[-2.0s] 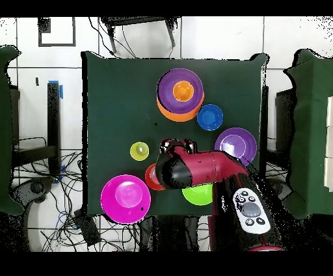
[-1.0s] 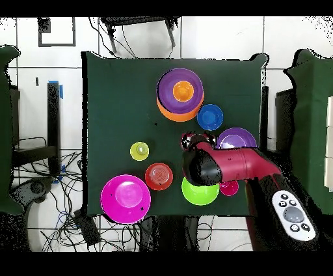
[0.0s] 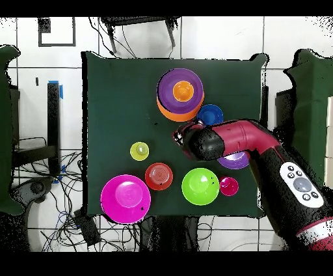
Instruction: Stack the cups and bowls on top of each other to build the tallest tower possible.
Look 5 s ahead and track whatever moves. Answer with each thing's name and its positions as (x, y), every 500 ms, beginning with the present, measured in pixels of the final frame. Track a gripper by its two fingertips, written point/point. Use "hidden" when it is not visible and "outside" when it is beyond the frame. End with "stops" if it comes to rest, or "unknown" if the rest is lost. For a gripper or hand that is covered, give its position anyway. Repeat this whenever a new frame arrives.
gripper: (180, 130)/(189, 124) (181, 118)/(189, 111) (188, 106)/(196, 98) (191, 105)/(199, 98) (192, 106)/(199, 99) (196, 107)/(204, 100) (199, 109)/(208, 102) (204, 119)/(212, 112) (206, 125)/(214, 119) (201, 129)/(209, 123) (196, 128)/(203, 122)

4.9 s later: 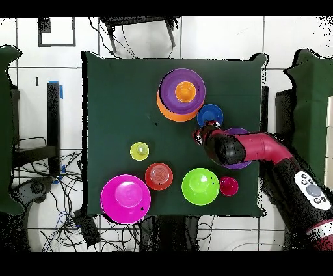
small blue bowl: (210, 117) (209, 119) (208, 126) (214, 130) (212, 124) (204, 122) (198, 126) (197, 126) (198, 131) (204, 135) (204, 136)
gripper: (196, 128)/(204, 122) (196, 133)/(204, 127) (201, 140)/(207, 135) (205, 137)/(205, 137) (201, 133)/(201, 133) (201, 128)/(201, 128) (201, 128)/(201, 128) (200, 129)/(200, 129) (194, 137)/(201, 131) (198, 139)/(206, 133) (203, 138)/(212, 132)

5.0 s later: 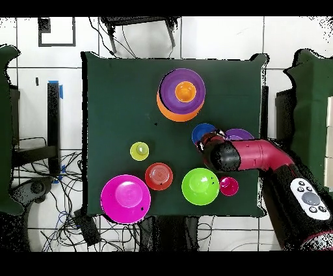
gripper: (203, 138)/(212, 132) (200, 141)/(208, 135) (194, 139)/(202, 134) (188, 138)/(196, 133) (183, 139)/(188, 135) (185, 141)/(185, 141) (185, 141)/(185, 141) (186, 144)/(194, 139) (191, 147)/(199, 142) (194, 148)/(203, 143) (193, 150)/(201, 146)

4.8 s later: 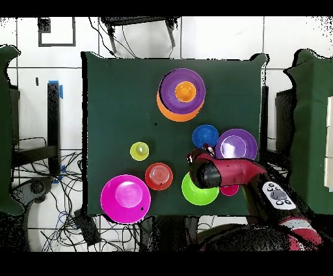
small blue bowl: (206, 137) (204, 144) (206, 139) (206, 135) (205, 133) (200, 134) (203, 133) (206, 131) stops
gripper: (194, 150)/(202, 146) (193, 147)/(193, 147) (194, 142)/(194, 142) (194, 136)/(202, 132) (189, 138)/(198, 134) (186, 140)/(190, 138) (187, 137)/(187, 137) (189, 133)/(194, 131) (191, 130)/(200, 126) (195, 127)/(204, 123) (193, 129)/(202, 125)

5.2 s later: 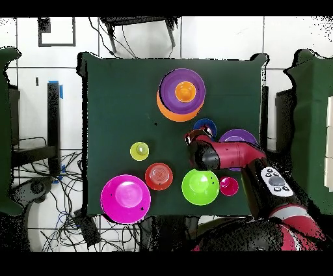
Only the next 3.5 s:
small blue bowl: (204, 131) (208, 131) (210, 131) (210, 131) (210, 131) (213, 129) (213, 129) (207, 131)
gripper: (192, 130)/(201, 126) (194, 129)/(203, 125) (196, 128)/(204, 124) (194, 133)/(203, 128) (193, 141)/(200, 137) (202, 133)/(202, 133) (203, 133)/(203, 133) (197, 135)/(197, 135)

